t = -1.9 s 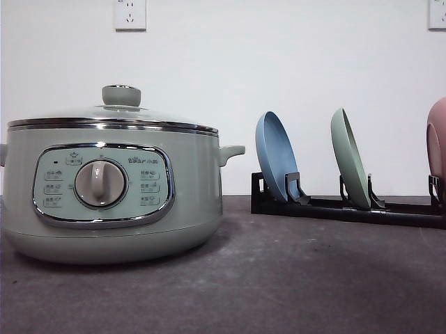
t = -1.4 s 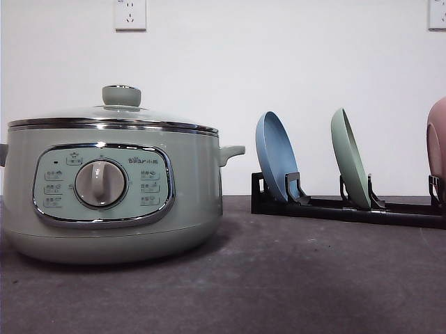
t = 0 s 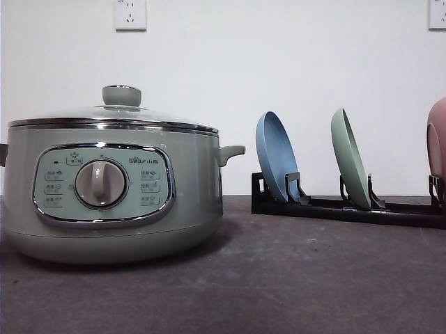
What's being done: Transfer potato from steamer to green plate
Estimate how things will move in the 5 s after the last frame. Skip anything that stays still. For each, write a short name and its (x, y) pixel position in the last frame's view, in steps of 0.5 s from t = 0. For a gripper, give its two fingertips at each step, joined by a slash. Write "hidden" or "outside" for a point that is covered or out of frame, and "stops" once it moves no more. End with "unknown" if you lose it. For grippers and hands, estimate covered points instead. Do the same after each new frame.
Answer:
green plate: (351, 159) (351, 159) (351, 159) (351, 159) (351, 159) (351, 159) (351, 159) (350, 159) (350, 125) (349, 64) (374, 32)
right gripper: outside outside outside (362, 0)/(394, 21) (333, 41)/(371, 62) (324, 94)/(360, 110) (327, 112)/(347, 117) (328, 117)/(338, 118) (327, 86)/(333, 85) outside outside

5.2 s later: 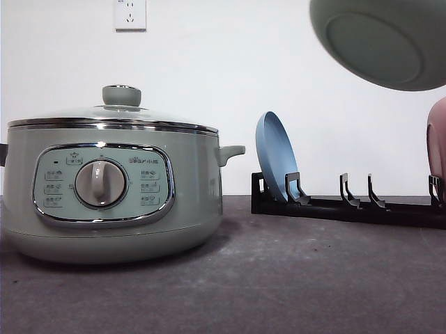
green plate: (390, 28) (366, 122) (346, 223) (342, 272) (344, 276) stops
left gripper: outside outside outside outside outside outside outside outside outside (78, 48)/(127, 25) (100, 90)/(149, 78)
right gripper: outside (333, 103)/(339, 91) (313, 233)/(316, 216) (309, 309)/(314, 287) (320, 312)/(325, 277) outside outside outside outside outside outside

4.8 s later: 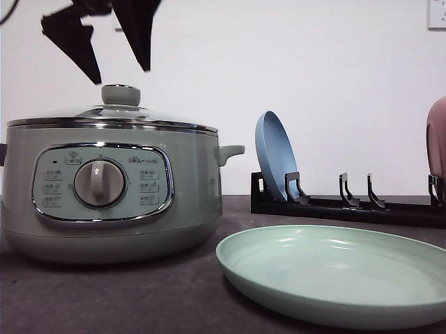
glass steamer lid: (114, 115) (114, 115) (114, 115) (114, 115) (109, 98) (55, 55) (12, 37) (4, 41) stops
left gripper: (98, 83)/(147, 70) (104, 104)/(152, 95) (104, 104)/(147, 98) (105, 104)/(141, 102) (99, 81)/(133, 79) outside outside outside outside outside outside
right gripper: outside outside outside outside outside outside outside outside (132, 12)/(182, 53) (117, 58)/(169, 89) (94, 128)/(149, 143)

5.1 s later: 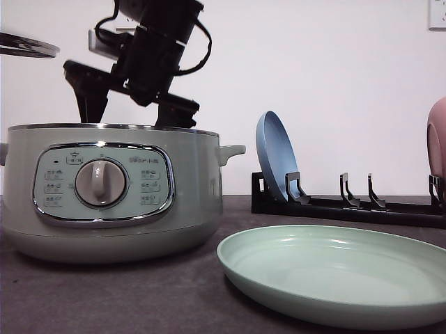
glass steamer lid: (3, 40) (3, 40) (3, 39) (4, 39) (4, 37) (6, 36) (10, 35) (15, 32) (27, 28) (41, 29) (64, 56)
orange-brown potato: hidden hidden hidden hidden (187, 10) (287, 6) (342, 81) (352, 212) (350, 233) (348, 253) (348, 253)
right gripper: (88, 146)/(144, 157) (89, 168)/(144, 177) (96, 170)/(141, 176) (117, 140)/(149, 146) (157, 4)/(199, 12) (311, 6)/(352, 0) (315, 76)/(356, 69) (321, 207)/(362, 199) (310, 214)/(364, 213) (299, 221)/(366, 225) outside

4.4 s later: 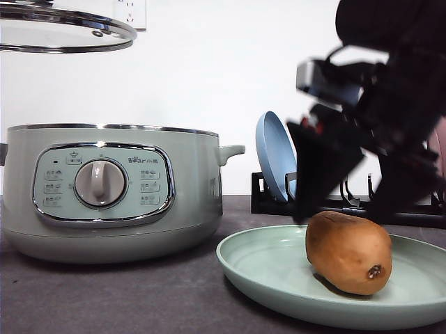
glass steamer lid: (38, 25) (61, 52) (84, 79) (107, 106) (113, 108) (119, 110) (121, 110) (124, 110) (123, 110) (116, 111) (113, 111)
left gripper: outside outside outside (98, 90)/(133, 90) (104, 94)/(139, 93) (110, 97)/(145, 97) (113, 98)/(147, 97) (115, 97)/(150, 96) (115, 98)/(149, 97) (108, 99)/(143, 99) (105, 99)/(140, 99)

